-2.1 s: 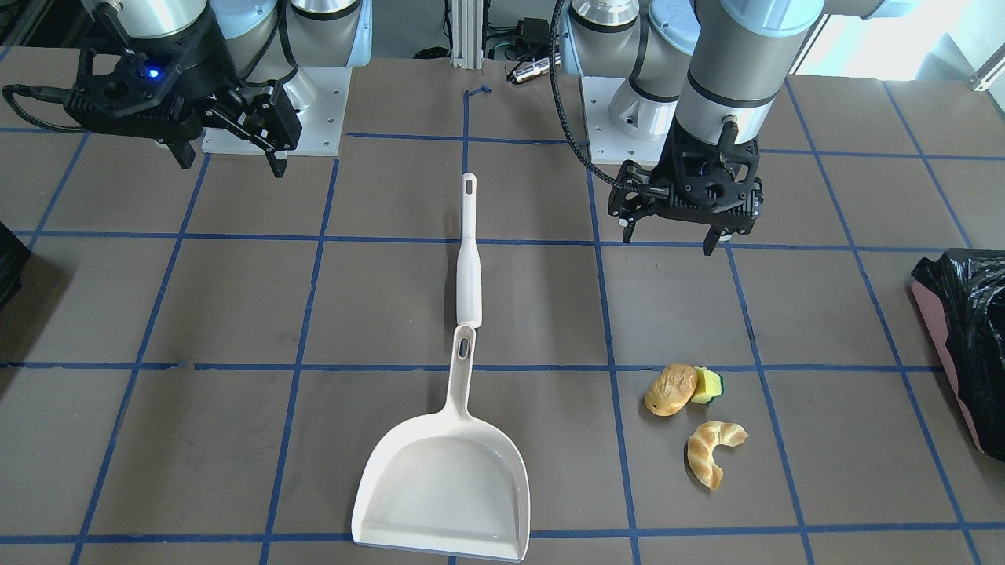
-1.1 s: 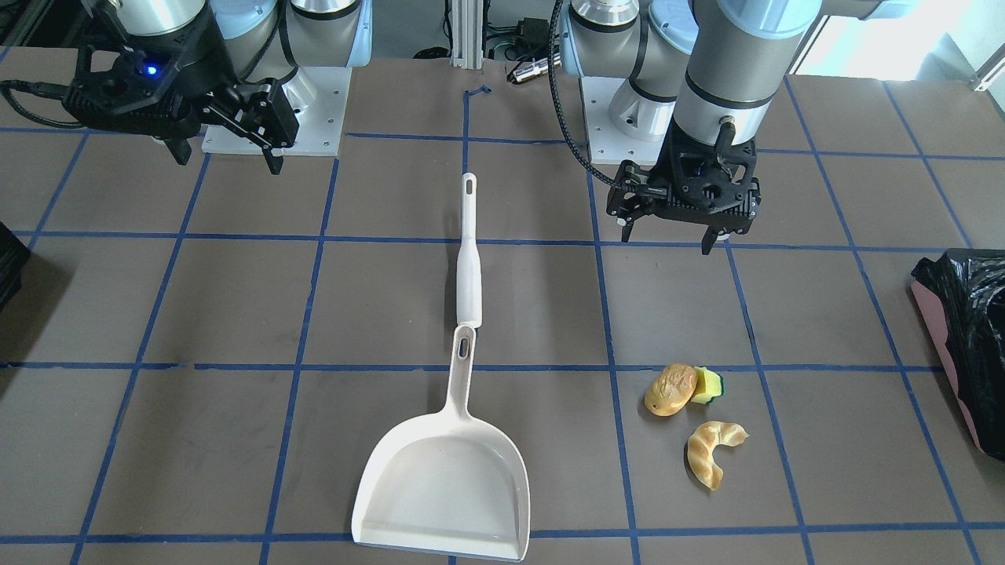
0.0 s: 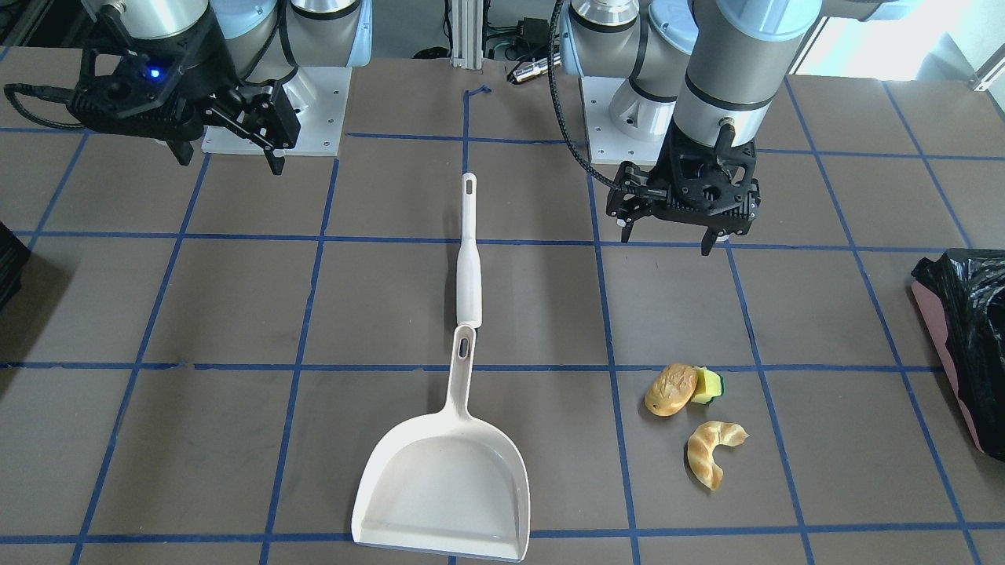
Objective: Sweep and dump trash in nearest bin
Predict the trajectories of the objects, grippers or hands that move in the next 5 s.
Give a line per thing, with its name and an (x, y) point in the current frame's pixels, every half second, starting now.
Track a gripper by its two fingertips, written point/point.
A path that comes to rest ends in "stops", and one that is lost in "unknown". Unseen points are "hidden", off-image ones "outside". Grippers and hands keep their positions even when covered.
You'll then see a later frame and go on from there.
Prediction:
robot's left gripper: (698, 251)/(626, 240) (700, 252)/(628, 241) (700, 263)/(628, 252) (695, 289)/(625, 276) (690, 338)/(619, 326) (651, 378)/(581, 371) (557, 428)/(487, 421) (513, 443)/(449, 432) (475, 409)/(415, 394) (481, 382)/(422, 367) (481, 379)/(426, 370)
robot's right gripper: (275, 169)/(190, 160) (278, 170)/(195, 160) (314, 156)/(240, 149) (385, 155)/(318, 151) (447, 172)/(388, 171) (475, 192)/(425, 192) (482, 204)/(435, 205) (480, 203)/(447, 205) (476, 203)/(452, 204) (471, 201)/(457, 200) (470, 190)/(456, 188)

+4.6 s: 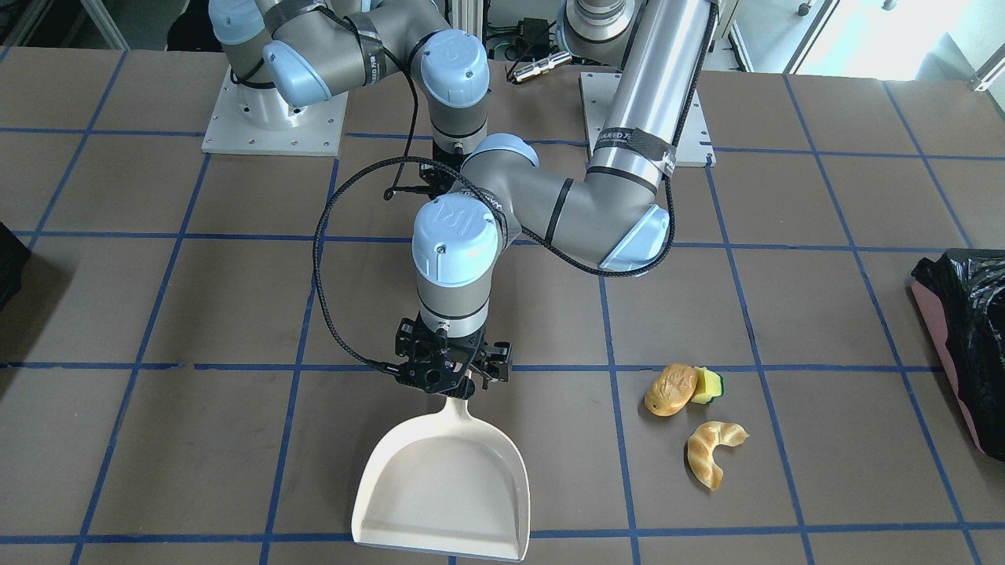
white hand brush: hidden hidden (424, 232) (423, 232) (421, 231) (420, 231) (419, 231) (419, 231) (424, 235) (440, 252) (456, 269)
white dustpan: (444, 469) (444, 469) (444, 469) (447, 471) (482, 474) (564, 478) (638, 471) (704, 450) (762, 431) (801, 416) (839, 401)
robot's left gripper: (481, 381)/(423, 367) (481, 379)/(426, 370) (488, 374)/(435, 366) (477, 370)/(455, 366) (500, 384)/(479, 380) (599, 391)/(576, 383) (699, 384)/(677, 372) (785, 379)/(763, 363) (863, 367)/(845, 347) (919, 362)/(906, 341) (976, 377)/(965, 355)
robot's right gripper: (471, 200)/(457, 199) (470, 189)/(456, 186) (467, 178)/(454, 173) (464, 176)/(452, 171) (463, 175)/(450, 169) (462, 176)/(449, 170) (463, 176)/(449, 170) (463, 176)/(450, 170) (463, 176)/(450, 170) (466, 177)/(452, 171) (489, 192)/(475, 186)

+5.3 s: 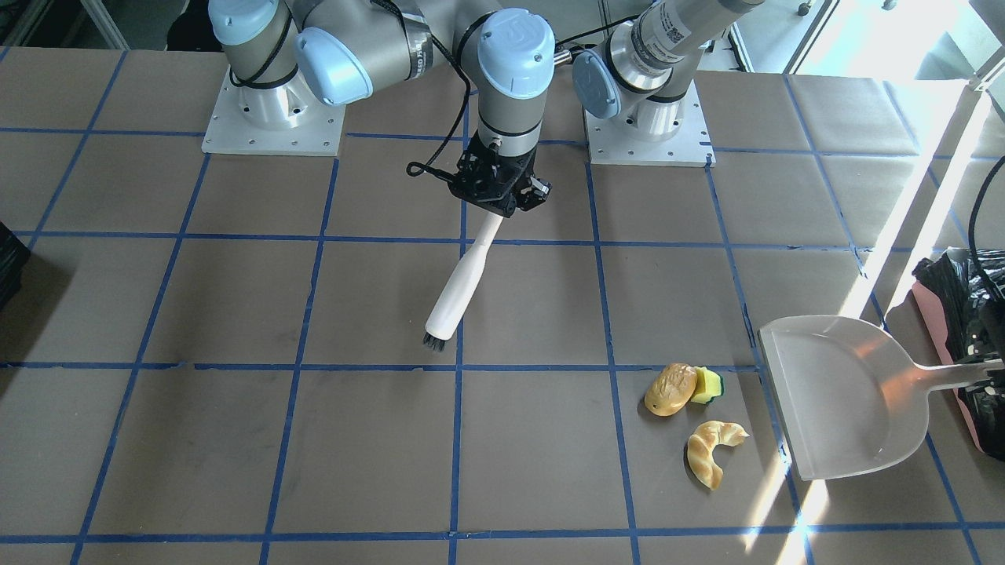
white hand brush: (465, 278) (517, 318) (570, 357) (608, 383) (632, 395) (656, 406) (692, 412) (741, 411) (761, 406) (696, 391) (631, 375)
white dustpan: (859, 394) (846, 405) (832, 415) (825, 421) (823, 421) (821, 421) (819, 421) stops
oval brown bread roll: (671, 389) (671, 389) (671, 389) (675, 390) (685, 392) (694, 394) (715, 389) (749, 377) (773, 367) (769, 367) (764, 367)
yellow-green sponge piece: (705, 385) (705, 385) (705, 385) (708, 385) (713, 385) (718, 385) (743, 390) (792, 401) (828, 410) stops
croissant: (711, 450) (711, 450) (711, 450) (711, 450) (711, 450) (711, 450) (732, 445) (775, 435) (807, 427) stops
robot's left gripper: (968, 388)/(958, 367) (932, 403)/(924, 383) (926, 413)/(918, 393) (918, 419)/(910, 398) stops
robot's right gripper: (508, 215)/(494, 209) (553, 268)/(538, 261) (605, 290)/(590, 284) (660, 309)/(645, 303) (667, 319)/(652, 313) (678, 329)/(663, 324) (694, 326)/(678, 325) (711, 328)/(696, 332) (731, 318)/(716, 324) (719, 304)/(702, 307) (638, 275)/(621, 275)

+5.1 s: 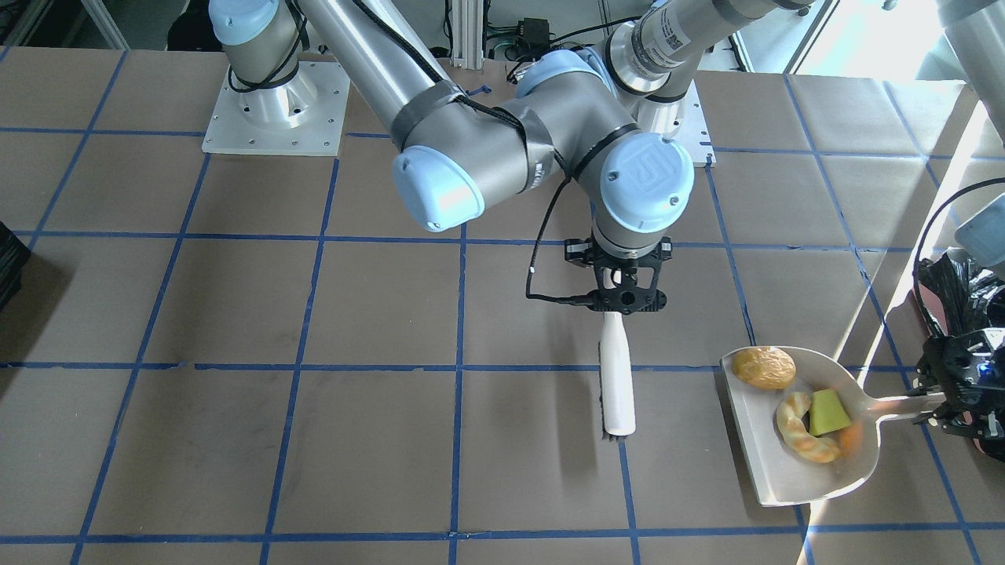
white hand brush: (616, 372) (561, 333) (506, 295) (463, 265) (458, 264) (458, 265) (458, 266) (458, 267) (458, 264) (460, 259) (462, 256)
white dustpan: (812, 424) (867, 391) (922, 358) (972, 322) (1000, 284) hidden hidden hidden hidden hidden hidden
oval brown bread roll: (763, 367) (822, 334) (880, 301) (925, 276) hidden hidden hidden (999, 309) stops
yellow-green sponge piece: (828, 411) (887, 375) (946, 339) (991, 311) hidden hidden hidden hidden hidden hidden hidden
croissant: (802, 430) (864, 395) (925, 360) (972, 333) hidden hidden hidden hidden hidden hidden hidden
robot's left gripper: (912, 419)/(903, 398) (919, 397)/(908, 377) (1002, 343)/(986, 323) outside outside outside outside outside outside outside outside
robot's right gripper: (615, 267)/(597, 267) (525, 225)/(509, 224) (480, 197)/(466, 196) (474, 196)/(460, 195) (474, 196)/(460, 195) (475, 197)/(460, 196) (474, 199)/(460, 198) (474, 202)/(460, 201) (484, 203)/(451, 200) (491, 214)/(445, 211) (474, 198)/(410, 194)

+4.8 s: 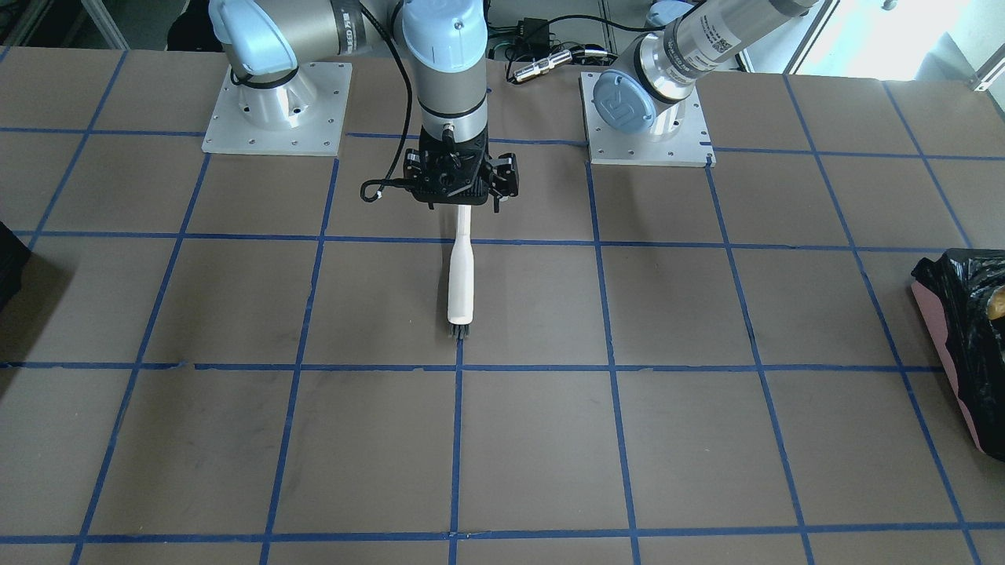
white dustpan: hidden hidden hidden hidden (798, 526) (693, 517) (608, 509) (546, 502) (483, 494) (463, 485) (460, 477)
robot's left gripper: outside outside outside outside (859, 460)/(828, 443) (712, 418)/(685, 411) (600, 388)/(575, 385) (498, 393)/(473, 389) (487, 382)/(463, 380) (490, 376)/(468, 375) (472, 363)/(450, 361)
robot's right gripper: (491, 208)/(431, 205) (404, 181)/(330, 176) (290, 173)/(208, 170) (277, 171)/(194, 169) stops

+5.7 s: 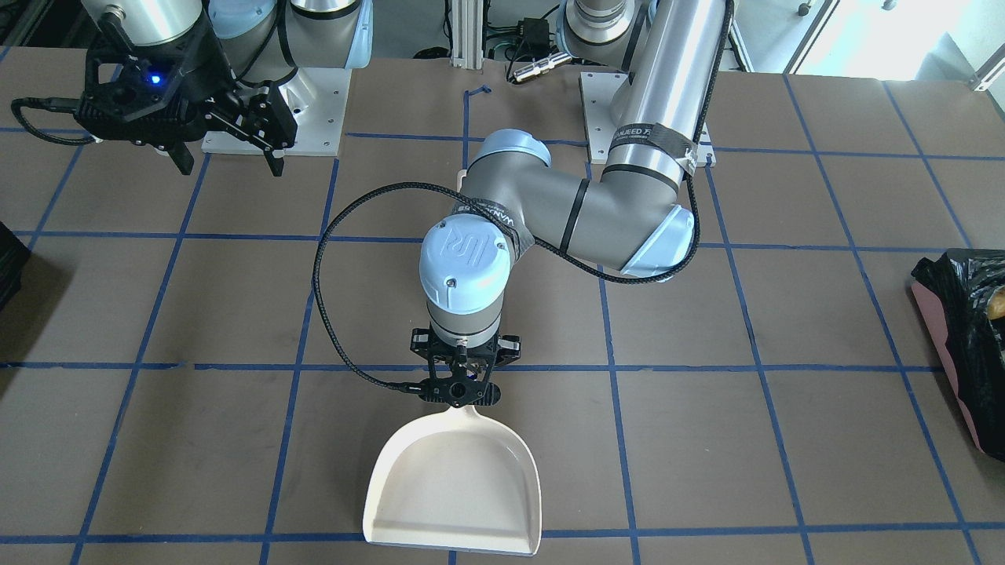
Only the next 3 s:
robot's left gripper: (477, 364)/(455, 363) (489, 365)/(436, 362) (509, 355)/(443, 351) (591, 341)/(522, 341) (677, 280)/(606, 286) (688, 186)/(613, 184) (689, 155)/(613, 148)

